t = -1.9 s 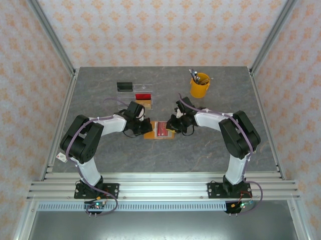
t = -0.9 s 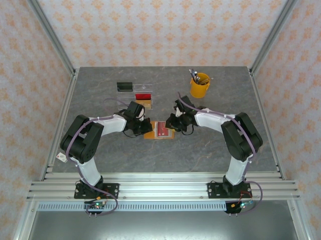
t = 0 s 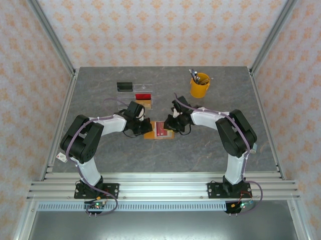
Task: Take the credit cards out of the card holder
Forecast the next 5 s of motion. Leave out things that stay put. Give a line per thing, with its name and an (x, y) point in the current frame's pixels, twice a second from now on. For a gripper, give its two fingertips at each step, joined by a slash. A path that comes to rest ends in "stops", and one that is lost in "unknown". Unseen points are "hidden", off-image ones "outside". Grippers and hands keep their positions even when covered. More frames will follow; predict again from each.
robot's left gripper: (151, 131)/(152, 130) (151, 130)/(151, 130) (152, 130)/(155, 129) (155, 130)/(156, 129) (156, 127)/(156, 127) (155, 127)/(155, 127) (153, 127)/(154, 127) (155, 126)/(157, 124) stops

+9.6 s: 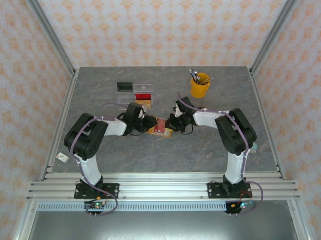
red credit card: (160, 125) (160, 126) (160, 126) (160, 126) (160, 126) (160, 126) (157, 126) (149, 122) (149, 112) (149, 103) (150, 100)
robot's left gripper: (155, 125)/(158, 124) (156, 125)/(156, 125) (153, 126)/(153, 126) (153, 126)/(156, 125) (154, 124)/(157, 122) (156, 124)/(157, 124) (151, 123)/(151, 123) (143, 120)/(144, 120) (141, 112)/(141, 112) (144, 101)/(144, 100) (145, 99)/(145, 98)
robot's right gripper: (165, 129)/(166, 129) (165, 129)/(166, 129) (165, 129)/(166, 129) (165, 129)/(166, 129) (165, 129)/(166, 129) (165, 129)/(166, 129) (165, 129)/(166, 129) (165, 129)/(166, 129) (160, 116)/(167, 121) (152, 101)/(157, 109) (153, 102)/(154, 105)

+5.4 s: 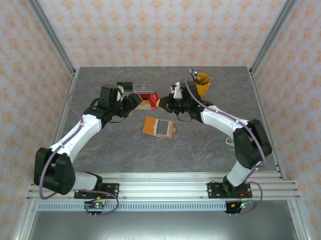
red credit card: (154, 101) (149, 97) (143, 94) (143, 95) (143, 97) stops
robot's left gripper: (134, 108)/(141, 101) (107, 117)/(123, 108) (105, 119)/(121, 111) (106, 121)/(122, 113) (106, 122)/(122, 113) (108, 122)/(123, 113) (109, 122)/(124, 113) (121, 123)/(136, 117) (139, 122)/(150, 118) (146, 123)/(151, 121) (145, 124)/(147, 123)
robot's right gripper: (157, 105)/(157, 105) (156, 91)/(156, 91) (149, 95)/(149, 95) (148, 95)/(148, 95) (148, 96)/(148, 96) (148, 97)/(148, 94) (152, 91)/(154, 87) (163, 106)/(171, 106) (167, 123)/(171, 125) stops

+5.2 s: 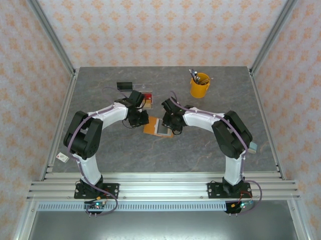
orange card holder: (159, 127) (153, 128) stops
robot's left gripper: (145, 124)/(147, 123) (145, 125)/(146, 124) (145, 127)/(146, 126) (145, 128)/(146, 128) (145, 128)/(146, 128) (145, 128)/(146, 128) (145, 128)/(146, 128) (145, 128)/(146, 128) (145, 128)/(145, 128) (137, 123)/(141, 121) (123, 123)/(129, 120)
robot's right gripper: (166, 124)/(169, 126) (156, 121)/(159, 123) (160, 124)/(164, 126) (160, 126)/(163, 128) (160, 126)/(164, 128) (161, 128)/(164, 129) (160, 125)/(164, 126) (160, 127)/(163, 129) (155, 125)/(158, 127) (149, 122)/(153, 124) (144, 121)/(149, 125)

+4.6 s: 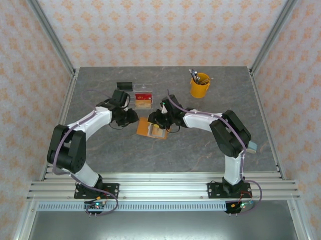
robot's left gripper: (133, 122)/(137, 120) (123, 123)/(129, 120) (138, 126)/(140, 126) (140, 127)/(141, 126) stops
robot's right gripper: (148, 122)/(152, 124) (144, 121)/(149, 125) (152, 122)/(154, 123) (152, 124)/(154, 125) (151, 125)/(153, 126) (149, 126)/(151, 127) (150, 126)/(150, 126) (152, 128)/(152, 128) (156, 129)/(156, 129) (151, 129)/(153, 130) (150, 128)/(151, 129)

